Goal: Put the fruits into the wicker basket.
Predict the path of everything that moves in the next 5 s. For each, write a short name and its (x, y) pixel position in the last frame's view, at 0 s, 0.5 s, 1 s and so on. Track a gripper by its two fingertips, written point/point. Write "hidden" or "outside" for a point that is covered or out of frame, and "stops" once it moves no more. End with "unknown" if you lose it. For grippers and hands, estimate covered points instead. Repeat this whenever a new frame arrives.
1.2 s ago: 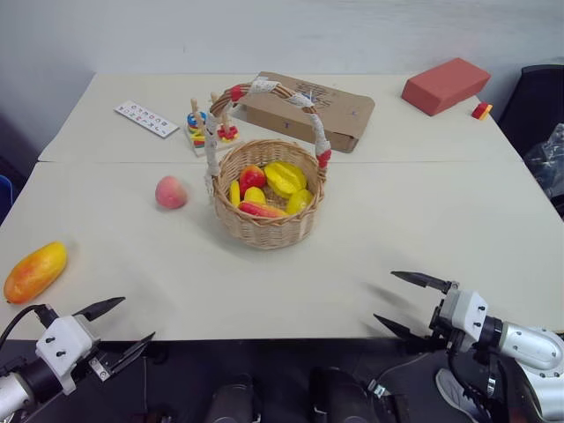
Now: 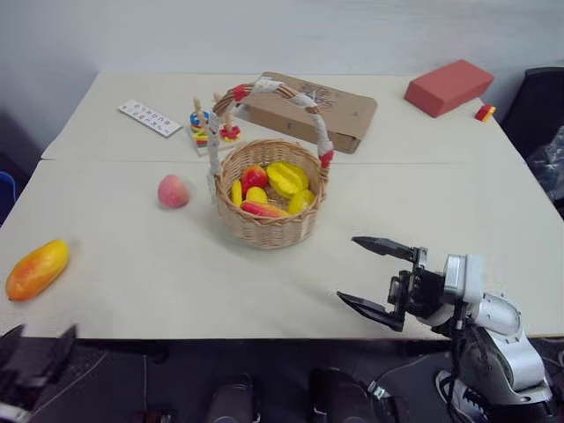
yellow-orange mango: (37, 270) (29, 275) (17, 284) (32, 284) (174, 192) (265, 146) (273, 164) (280, 182) (279, 186) stops
pink peach: (174, 191) (168, 193) (158, 196) (159, 195) (164, 194) (166, 193) (167, 193) (168, 192) (164, 193) stops
wicker basket: (271, 188) (266, 189) (257, 190) (259, 189) (261, 188) (263, 187) (264, 187) (266, 188) (263, 188) stops
left gripper: (24, 324)/(77, 324) (3, 317)/(42, 312) (6, 278)/(44, 275) (27, 252)/(63, 260) (176, 148)/(210, 180) (211, 129)/(246, 165) (119, 199)/(156, 219) (26, 270)/(66, 274) (79, 222)/(110, 229) (162, 174)/(180, 184) (156, 176)/(177, 191)
right gripper: (351, 239)/(336, 293) (341, 231)/(325, 288) (334, 231)/(316, 290) (332, 223)/(312, 280) (355, 227)/(332, 278) (365, 223)/(340, 273) (356, 208)/(331, 263) (347, 193)/(323, 252) (339, 192)/(319, 251) (341, 191)/(321, 249) (338, 196)/(319, 252)

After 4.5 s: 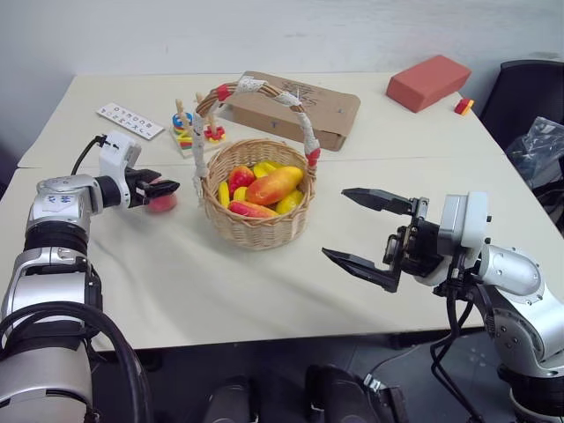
yellow-orange mango: (274, 185) (276, 185) (278, 185) (277, 185) (283, 184) (274, 183) (270, 181) (276, 183) (288, 191) (419, 182) (448, 180)
pink peach: (159, 196) (162, 196) (165, 196) (185, 197) (228, 195) (246, 189) (252, 198) (255, 199) (262, 202) (395, 184) (426, 178)
wicker basket: (257, 188) (260, 187) (262, 187) (260, 187) (266, 185) (255, 186) (248, 186) (255, 187) (270, 191) (407, 174) (450, 176)
left gripper: (162, 174)/(180, 184) (156, 176)/(177, 191) (150, 179)/(174, 197) (185, 179)/(204, 197) (231, 174)/(246, 200) (231, 172)/(244, 208) (172, 186)/(186, 231) (126, 190)/(146, 230) (147, 205)/(168, 244) (201, 197)/(217, 234) (206, 205)/(220, 240)
right gripper: (341, 191)/(321, 249) (338, 196)/(319, 252) (335, 201)/(318, 256) (337, 193)/(317, 247) (352, 189)/(329, 240) (372, 191)/(349, 235) (356, 174)/(340, 211) (307, 148)/(299, 175) (324, 165)/(316, 174) (467, 169)/(451, 172) (514, 171)/(475, 186)

